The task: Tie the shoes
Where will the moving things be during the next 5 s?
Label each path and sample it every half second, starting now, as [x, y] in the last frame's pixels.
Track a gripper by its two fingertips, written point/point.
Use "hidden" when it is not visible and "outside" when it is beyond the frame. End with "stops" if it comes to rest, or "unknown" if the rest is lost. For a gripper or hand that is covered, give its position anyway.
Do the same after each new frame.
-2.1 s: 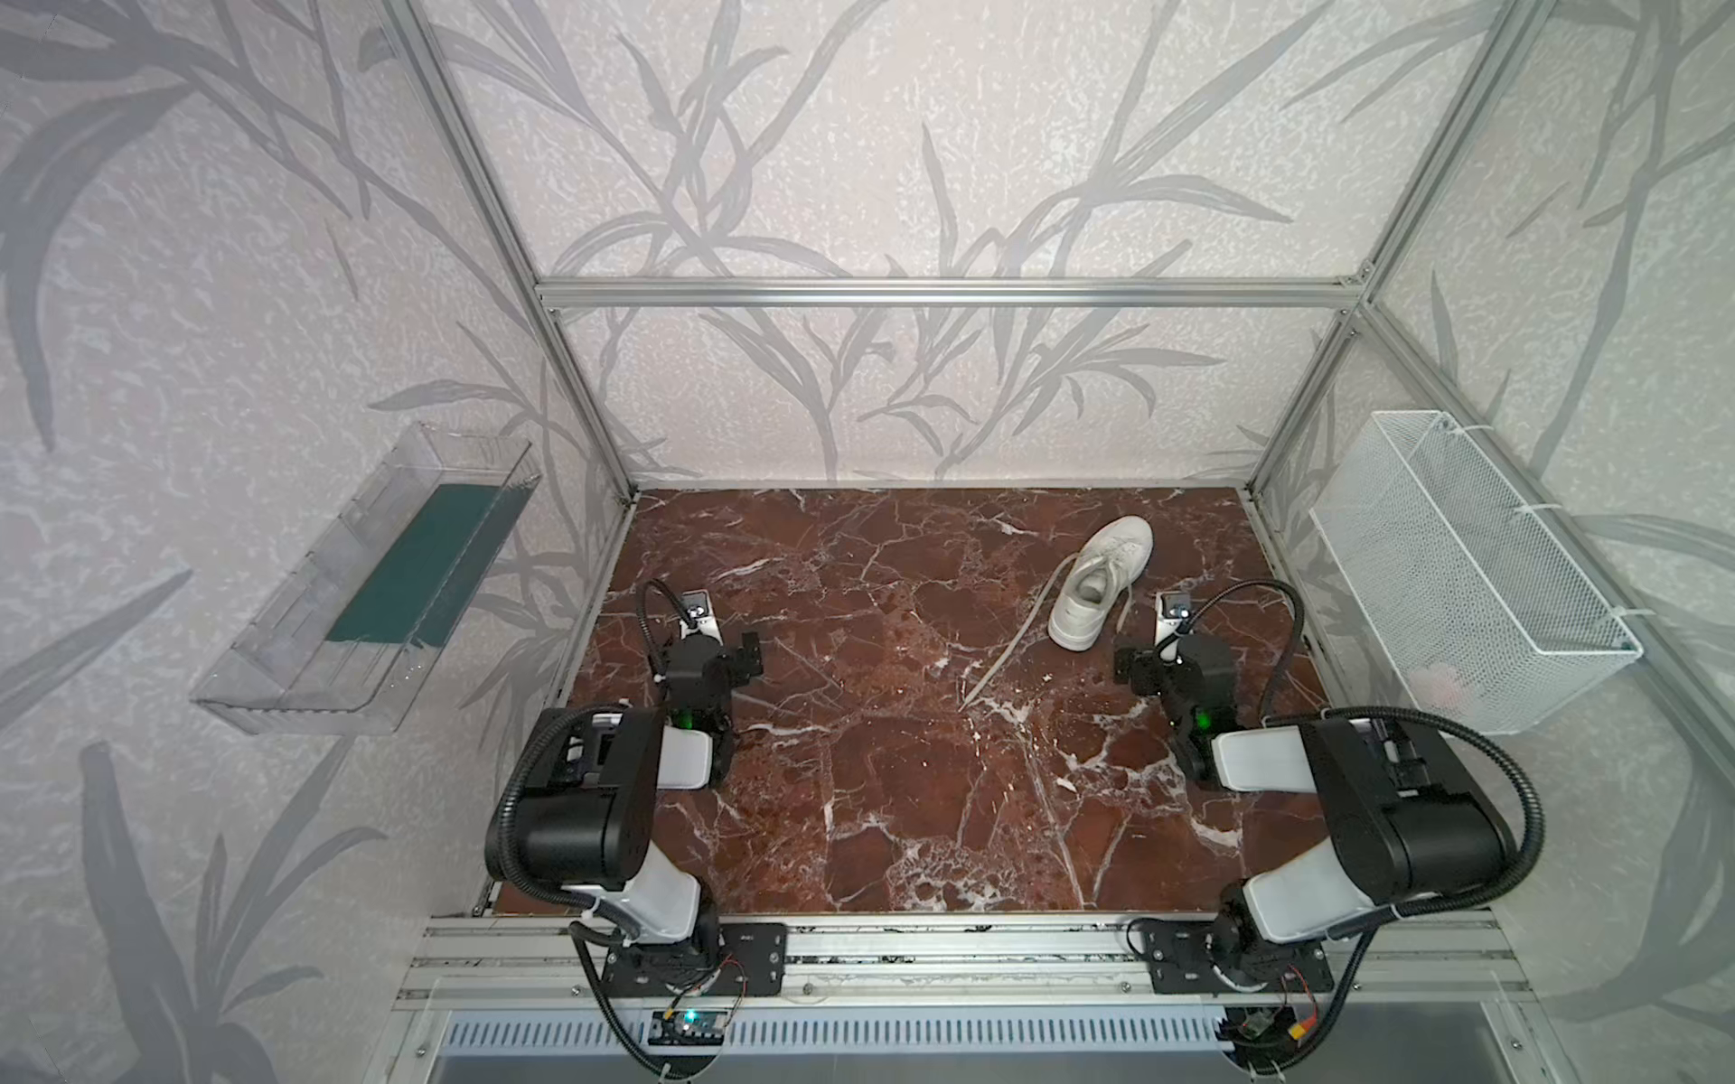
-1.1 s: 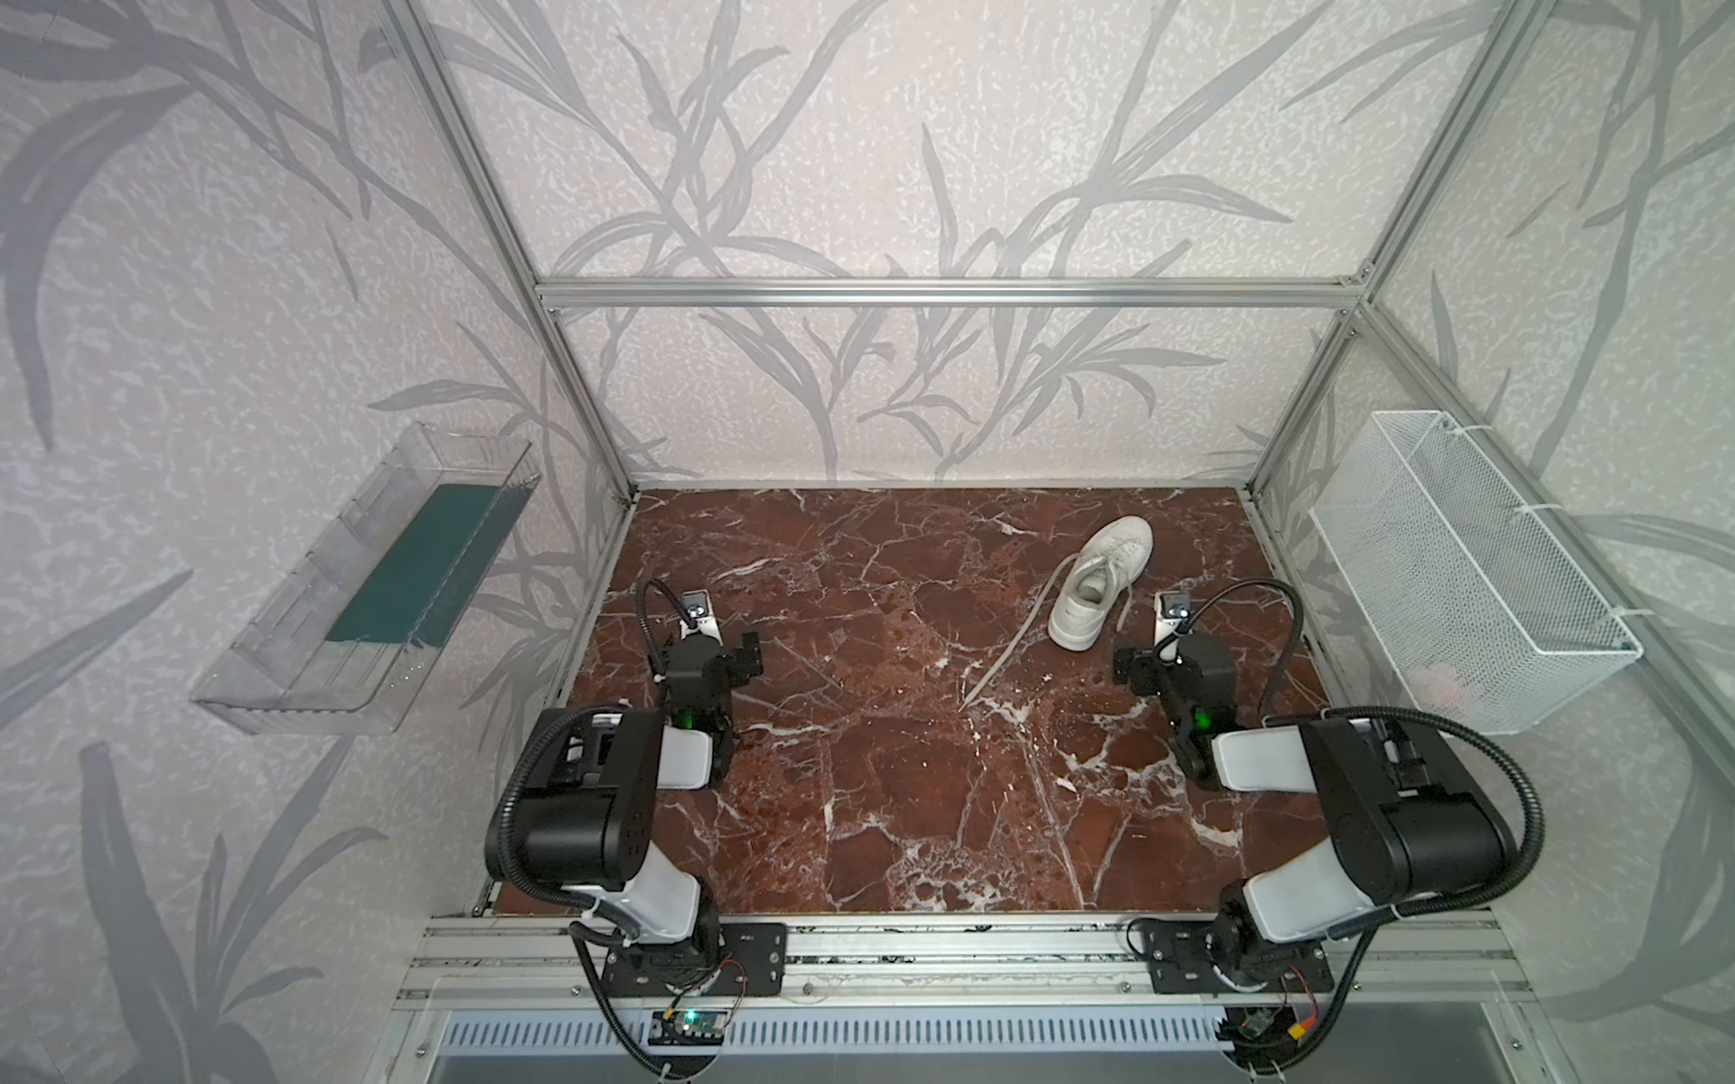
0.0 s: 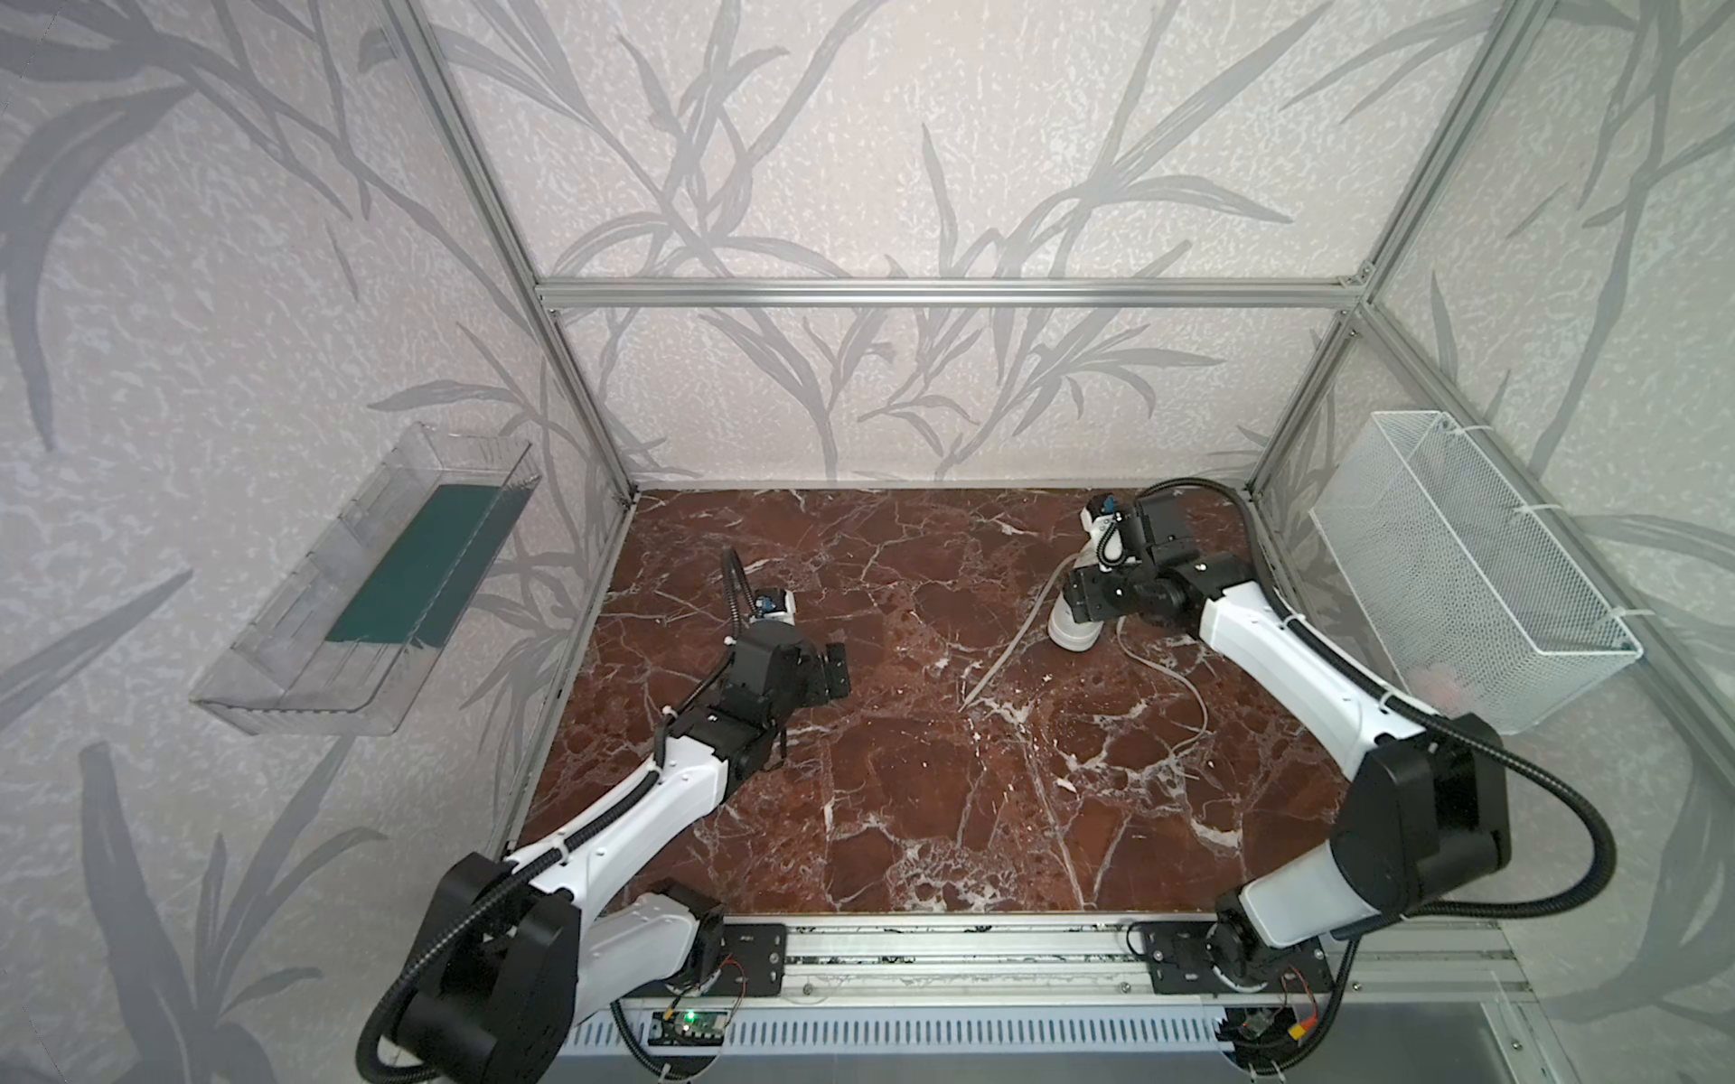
white sneaker: [1098, 580] [1098, 580] [1098, 580] [1078, 593] [1046, 622] [997, 672] [968, 703] stops
white shoelace: [1025, 629] [1025, 629] [1025, 629] [1015, 641] [994, 656] [957, 678] [934, 691] stops
white shoelace: [1160, 669] [1160, 669] [1160, 669] [1157, 669] [1137, 674] [1092, 686] [1066, 694] stops
robot's left gripper: [776, 656]/[840, 649] [796, 673]/[860, 668] [797, 676]/[861, 671] [796, 677]/[860, 672] [781, 676]/[846, 669] [762, 689]/[829, 681] [767, 700]/[834, 692] [778, 707]/[842, 699] [846, 671]/[901, 670] [897, 656]/[928, 659] [903, 654]/[929, 658]
robot's right gripper: [1065, 592]/[1113, 582] [1066, 596]/[1091, 587] [1064, 602]/[1077, 596] [1057, 607]/[1062, 604] [999, 646]/[1002, 644] [964, 734]/[966, 731] [960, 772]/[964, 766] [964, 751]/[981, 728] [1046, 706]/[1075, 691] [1080, 690]/[1111, 680] [1083, 691]/[1115, 681]

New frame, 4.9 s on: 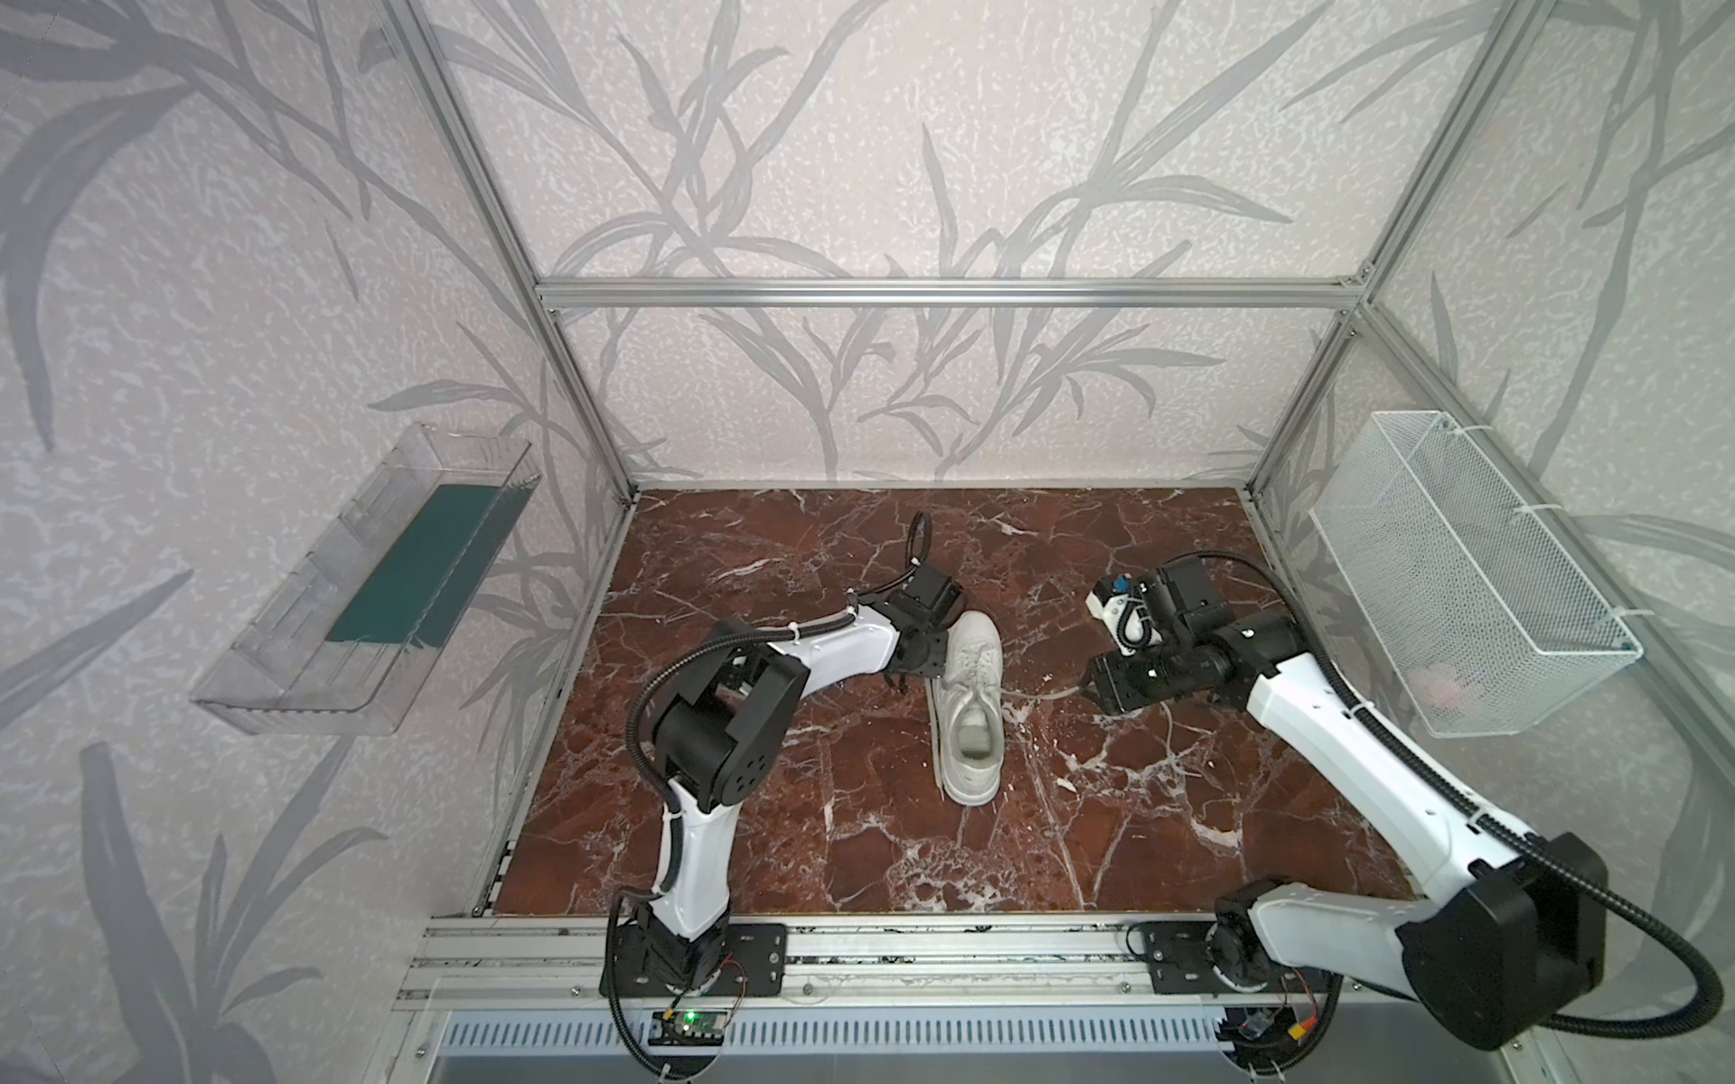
white shoelace: [930, 691] [924, 695] [918, 699] [911, 702] [896, 704] [882, 706] [868, 707] [858, 705] stops
robot's left gripper: [903, 654]/[930, 657] [900, 653]/[923, 658] [891, 667]/[892, 667] [861, 656]/[862, 657] [820, 652]/[837, 659] [810, 654]/[845, 666] [774, 672]/[819, 673] [746, 675]/[794, 670] [692, 681]/[744, 671] [712, 687]/[759, 671] [737, 698]/[778, 676]
robot's right gripper: [1082, 689]/[1114, 680] [1085, 694]/[1116, 684] [1088, 702]/[1120, 693] [1091, 714]/[1129, 713] [1124, 706]/[1173, 719] [1146, 735]/[1181, 744] [1150, 746]/[1173, 752] [1155, 746]/[1161, 748] [1156, 744]/[1157, 744] [1142, 722]/[1143, 723] [1101, 641]/[1101, 642]

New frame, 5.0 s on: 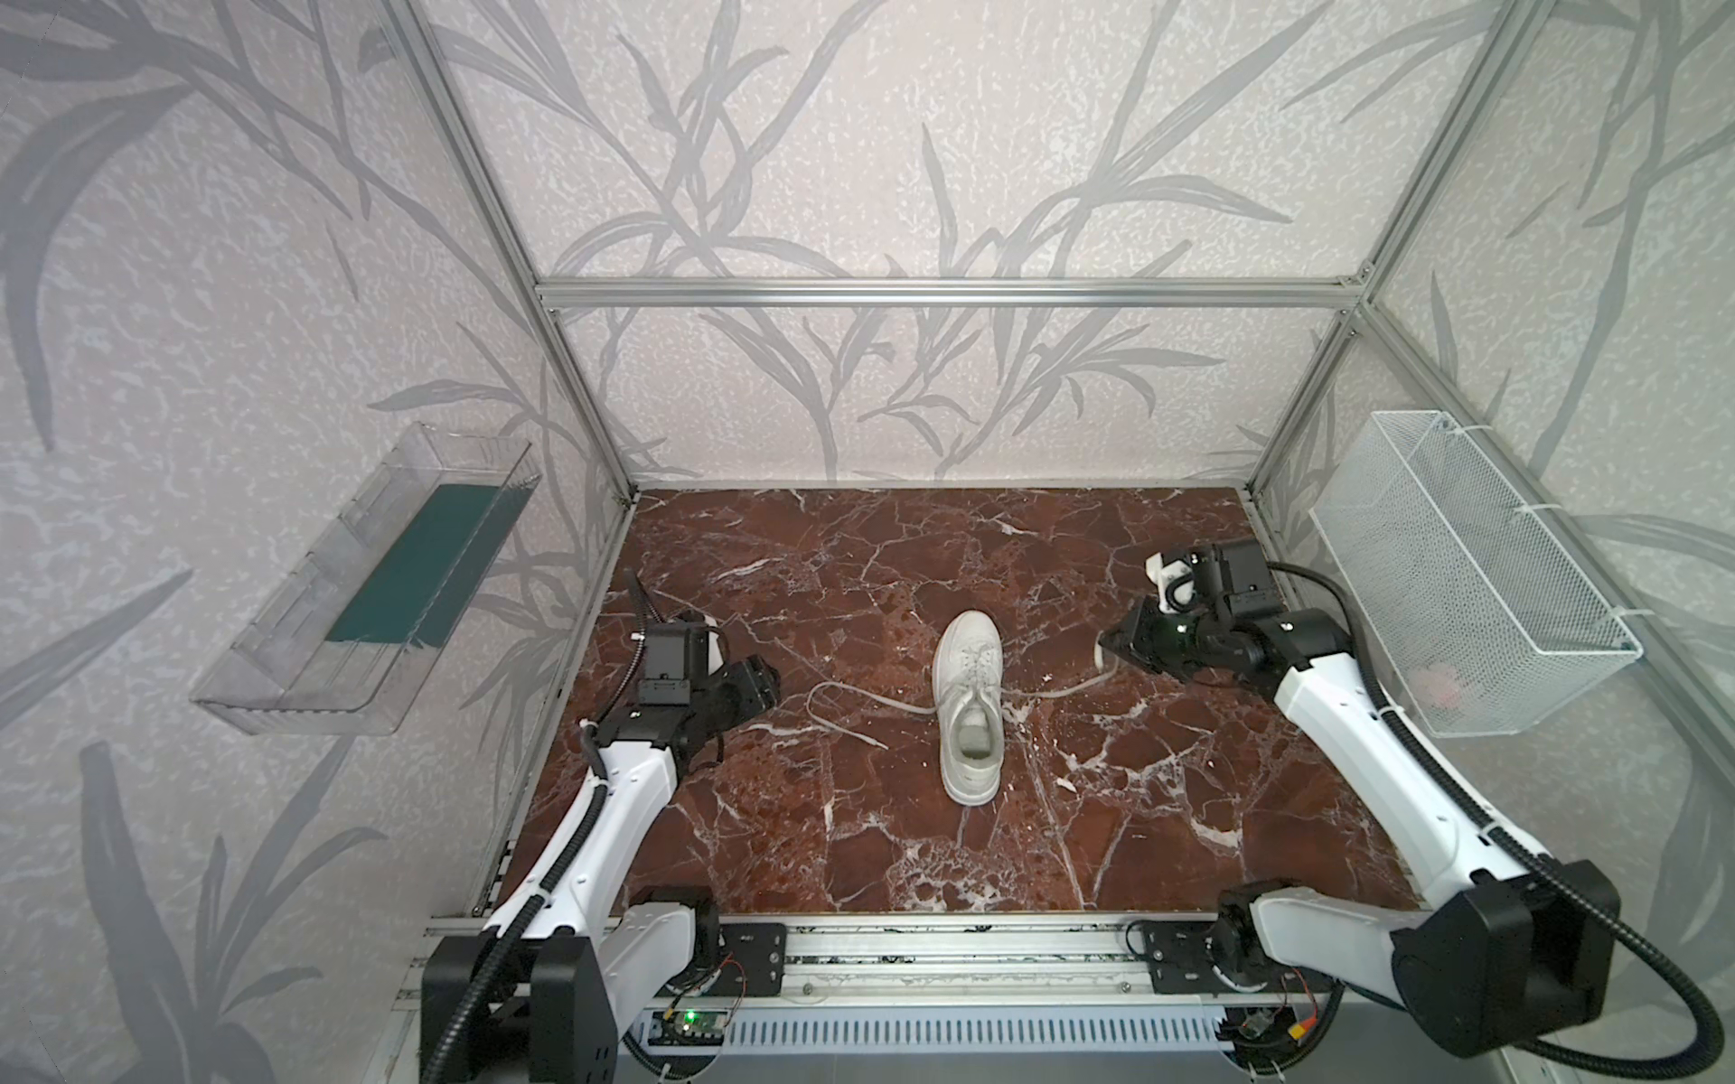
white shoelace: [1060, 686] [1012, 665] [964, 644] [916, 623] [892, 642] stops
robot's left gripper: [737, 698]/[778, 676] [740, 703]/[781, 681] [740, 708]/[780, 686] [736, 714]/[777, 692] [736, 716]/[777, 693] [745, 720]/[786, 702] [795, 721]/[834, 712] [815, 735]/[848, 727] [814, 721]/[845, 712] [833, 718]/[860, 712] [817, 719]/[848, 714]
robot's right gripper: [1101, 641]/[1101, 642] [986, 599]/[987, 599] [880, 573]/[881, 574] [828, 588]/[829, 588] [793, 597]/[820, 617] [838, 597]/[869, 616] [941, 591]/[970, 613] [990, 585]/[1018, 608] [1041, 580]/[1067, 603] [1079, 583]/[1106, 607] [1081, 586]/[1107, 611]

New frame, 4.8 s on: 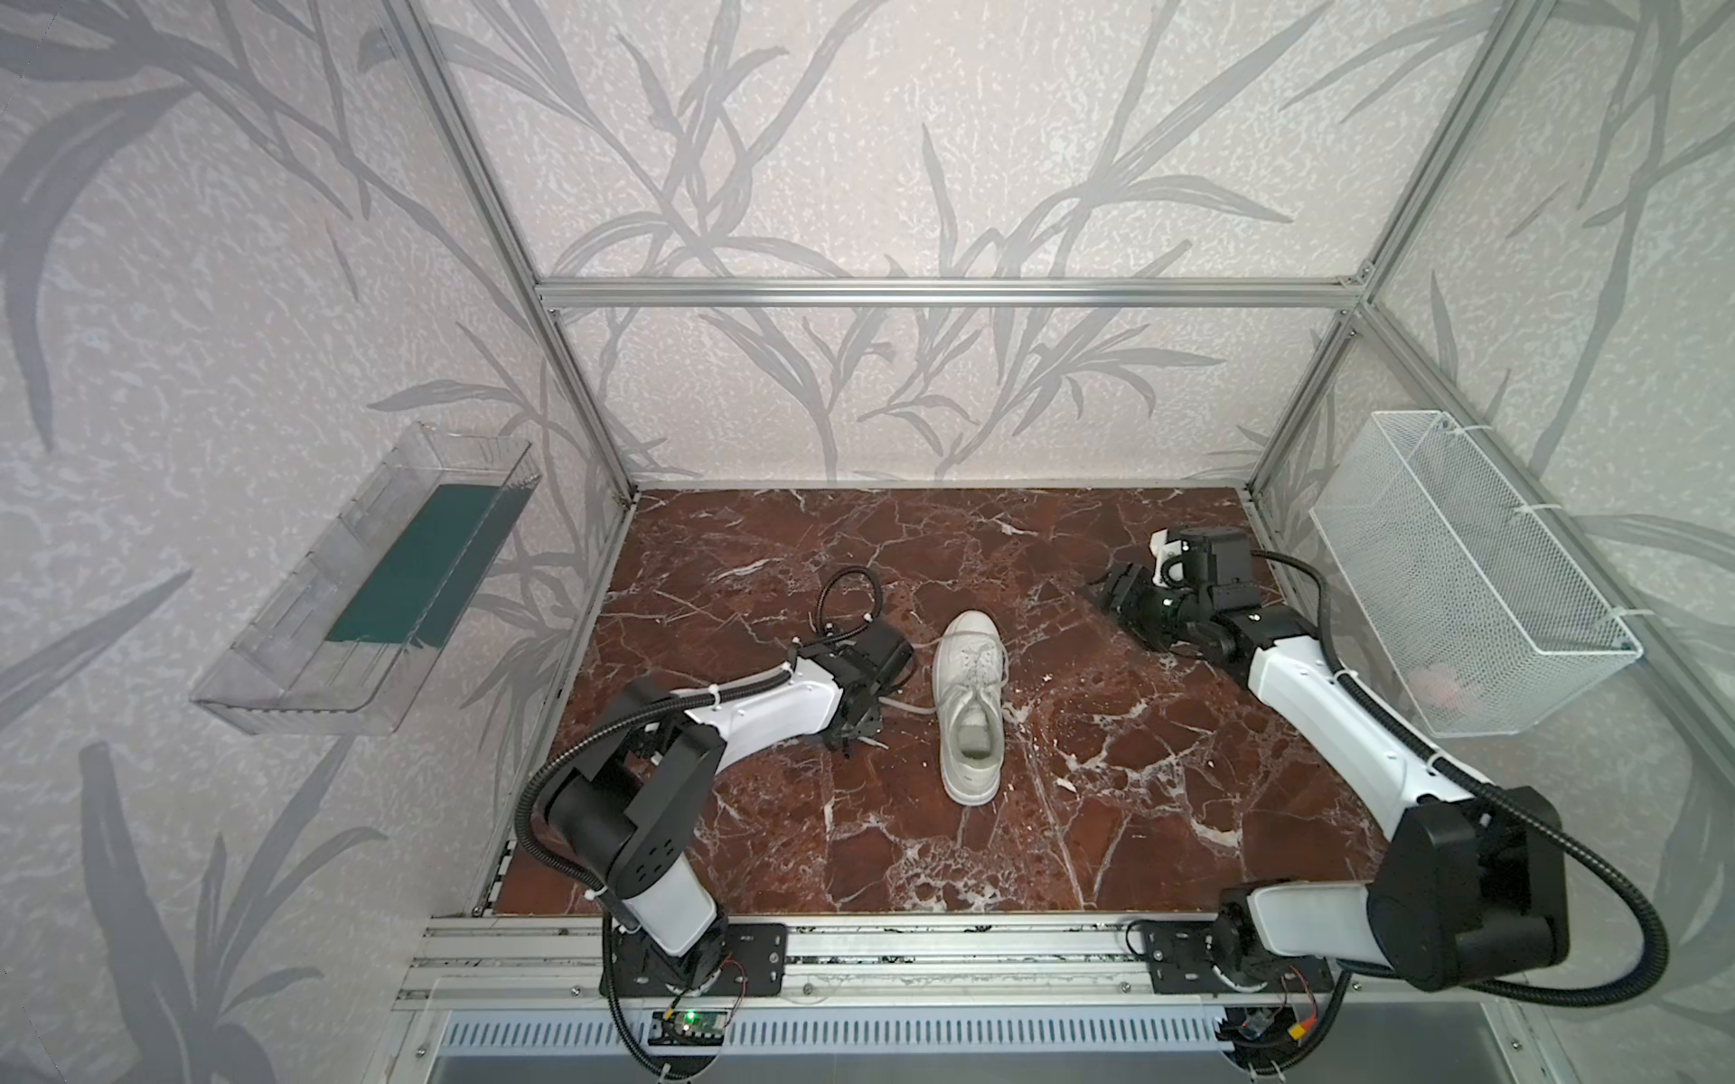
white shoelace: [854, 705] [860, 707] [866, 709] [874, 703] [889, 682] [944, 628] [1017, 643] [1046, 665] stops
robot's left gripper: [820, 721]/[849, 715] [817, 724]/[843, 719] [820, 731]/[836, 727] [825, 724]/[827, 724] [847, 638]/[848, 637] [951, 550]/[952, 550] [1075, 602]/[1076, 602] [1096, 642]/[1130, 642] [1056, 619]/[1090, 623] [967, 612]/[1000, 611] [949, 635]/[982, 634]
robot's right gripper: [1082, 586]/[1108, 611] [1081, 587]/[1107, 611] [1083, 590]/[1109, 614] [1089, 594]/[1115, 618] [1102, 605]/[1129, 629] [1117, 609]/[1145, 634] [1173, 608]/[1197, 638] [1182, 614]/[1207, 644] [1161, 650]/[1189, 674] [1109, 688]/[1134, 697] [1100, 700]/[1118, 703]

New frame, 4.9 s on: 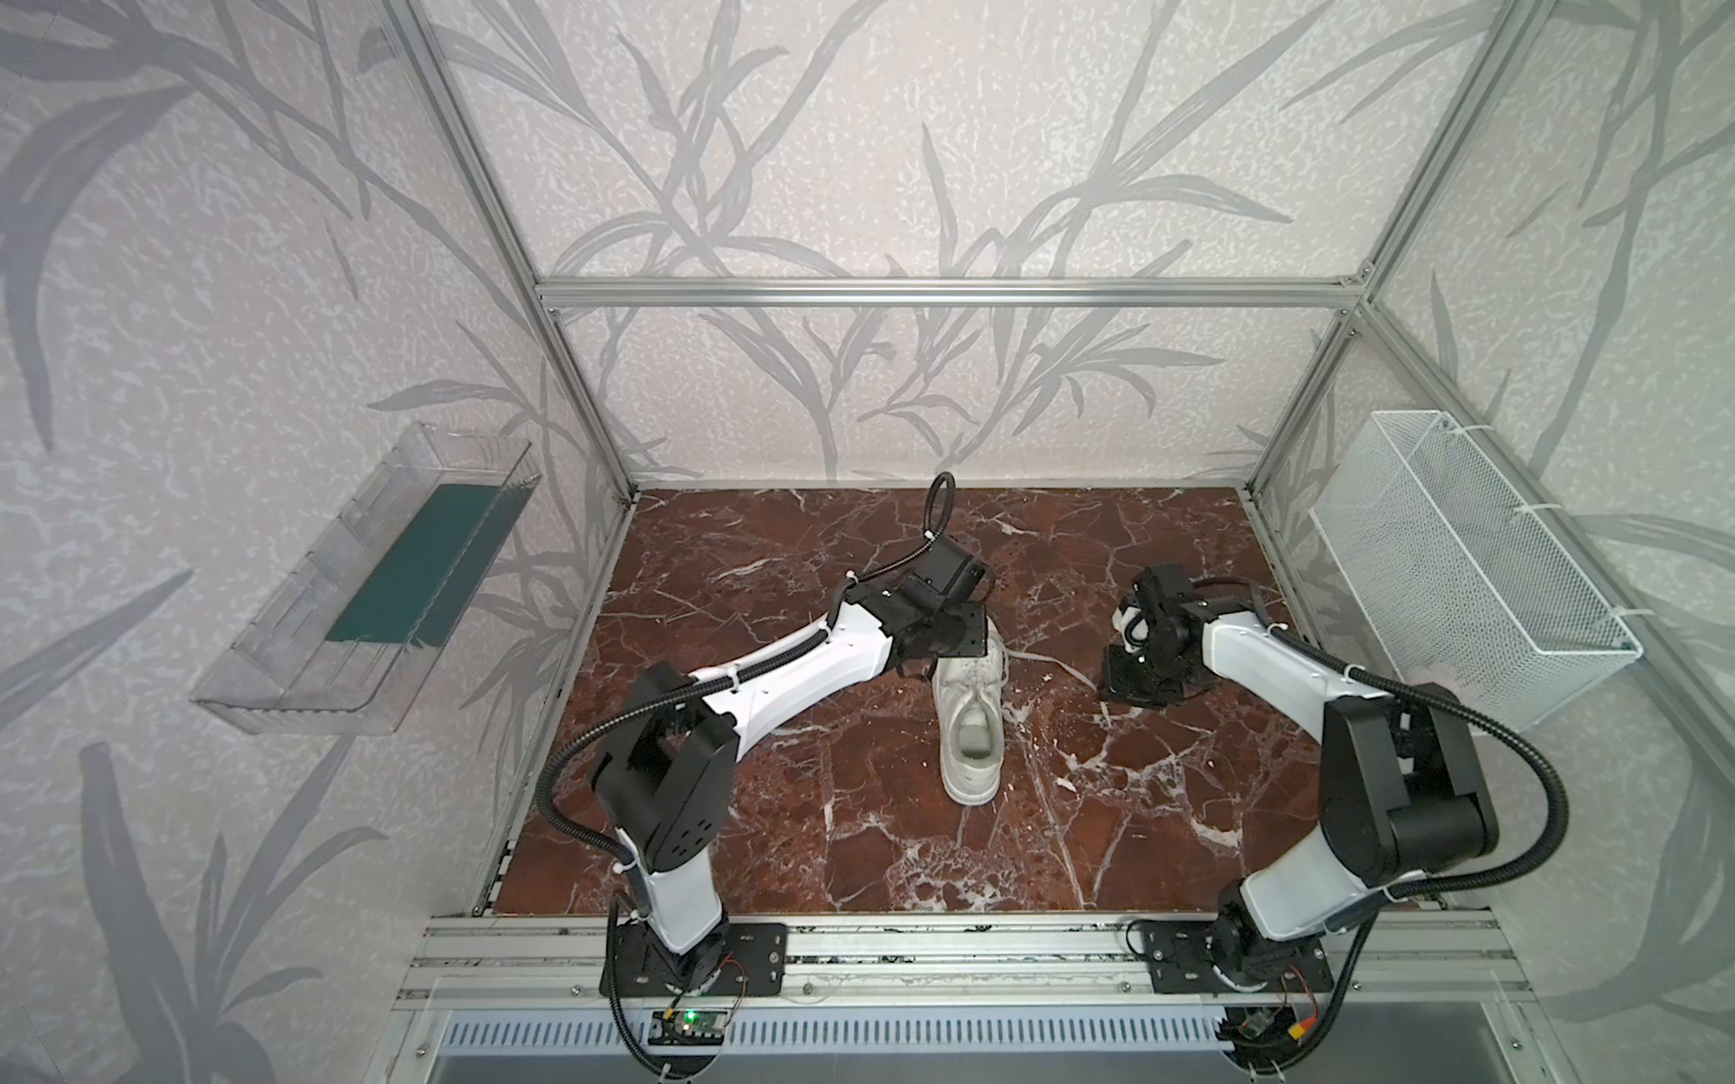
white shoelace: [1049, 669] [1049, 669] [1049, 669] [1045, 668] [1027, 663] [1012, 661] [999, 659] stops
robot's left gripper: [952, 632]/[984, 631] [951, 634]/[984, 633] [952, 634]/[985, 633] [948, 643]/[981, 641] [953, 645]/[982, 644] [958, 647]/[982, 646] [963, 653]/[982, 652] [966, 655]/[982, 654] [971, 655]/[984, 654] stops
robot's right gripper: [1099, 696]/[1119, 699] [1101, 708]/[1115, 710] [1097, 711]/[1106, 713] [1091, 705]/[1092, 705] [1039, 675]/[1039, 676] [1008, 669]/[1009, 670] [992, 660]/[992, 661] [987, 648]/[988, 649] stops

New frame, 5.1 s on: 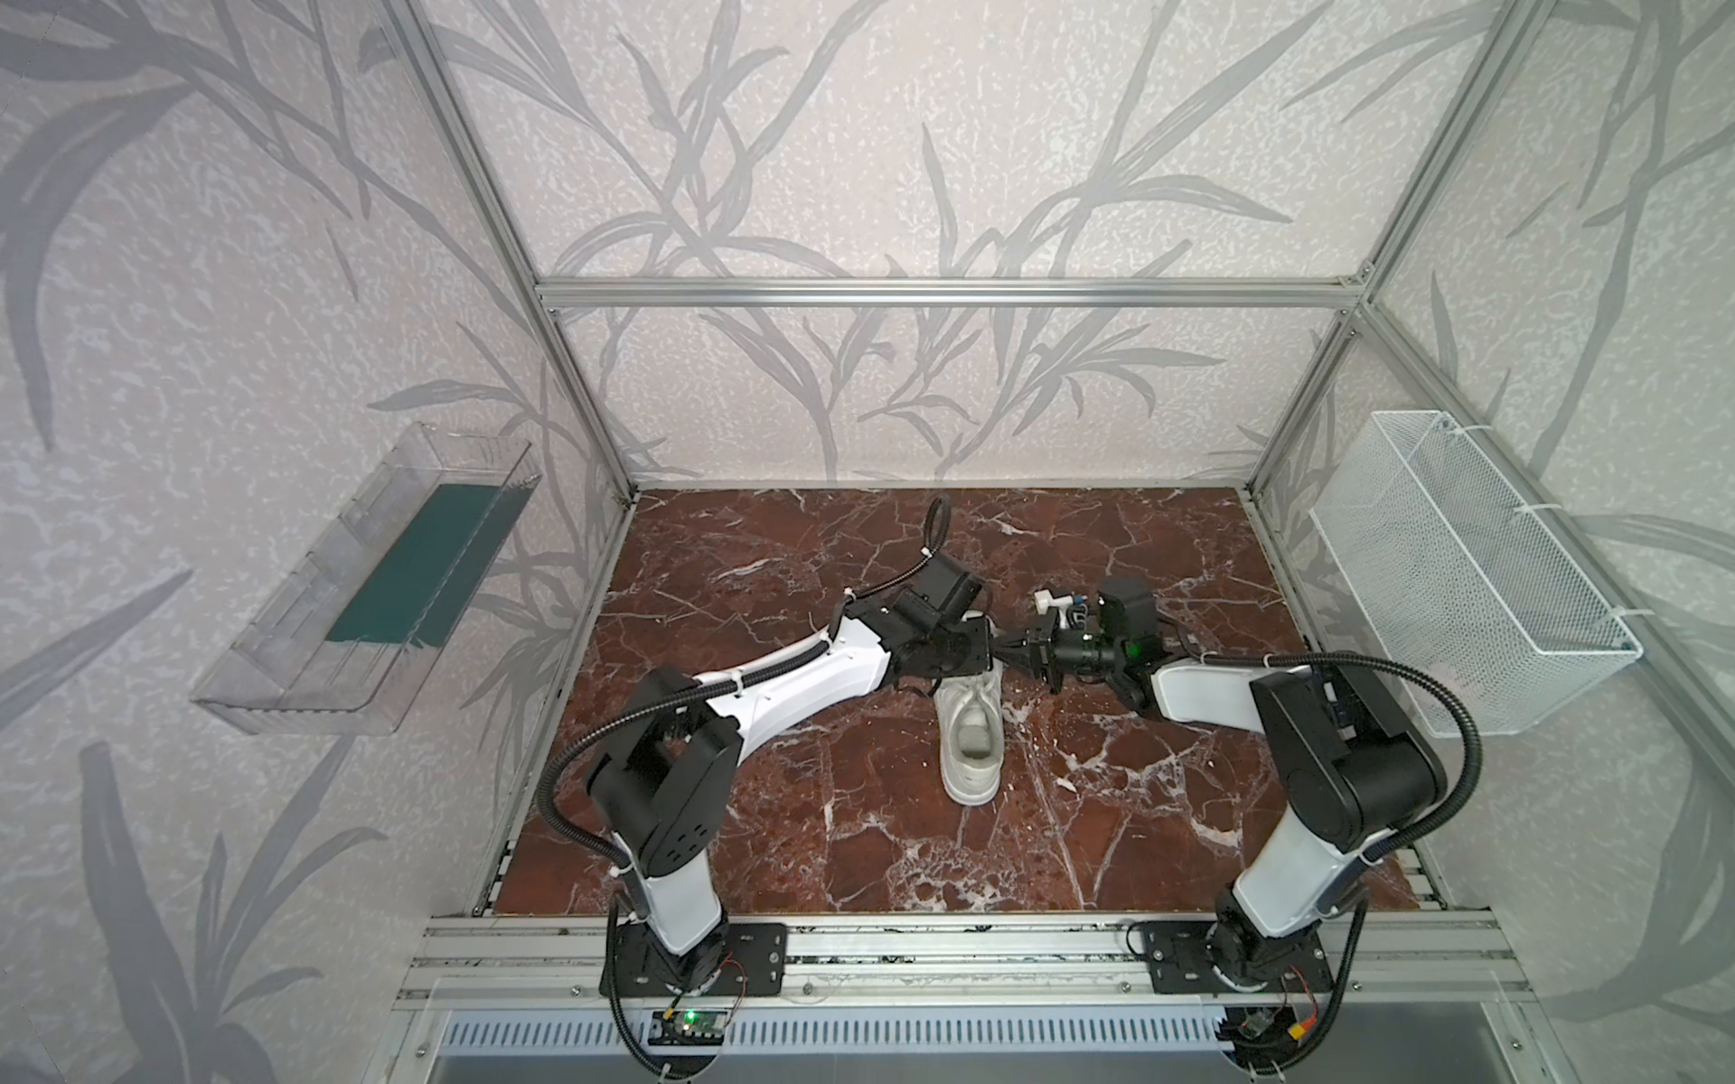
white shoelace: [989, 659] [989, 659] [984, 649] [973, 637] [971, 629] stops
robot's left gripper: [980, 655]/[988, 654] [982, 654]/[983, 654] [958, 641]/[959, 641] [952, 591]/[953, 591] [955, 573]/[956, 573] [953, 572]/[953, 572] [950, 577]/[951, 577] [948, 576]/[949, 576] [938, 580]/[942, 579] [898, 589]/[919, 586] [855, 627]/[884, 625]
robot's right gripper: [983, 646]/[983, 647] [982, 641]/[984, 651] [1006, 651]/[1012, 666] [1048, 644]/[1067, 649] [992, 601]/[1013, 593] [960, 604]/[975, 598] stops

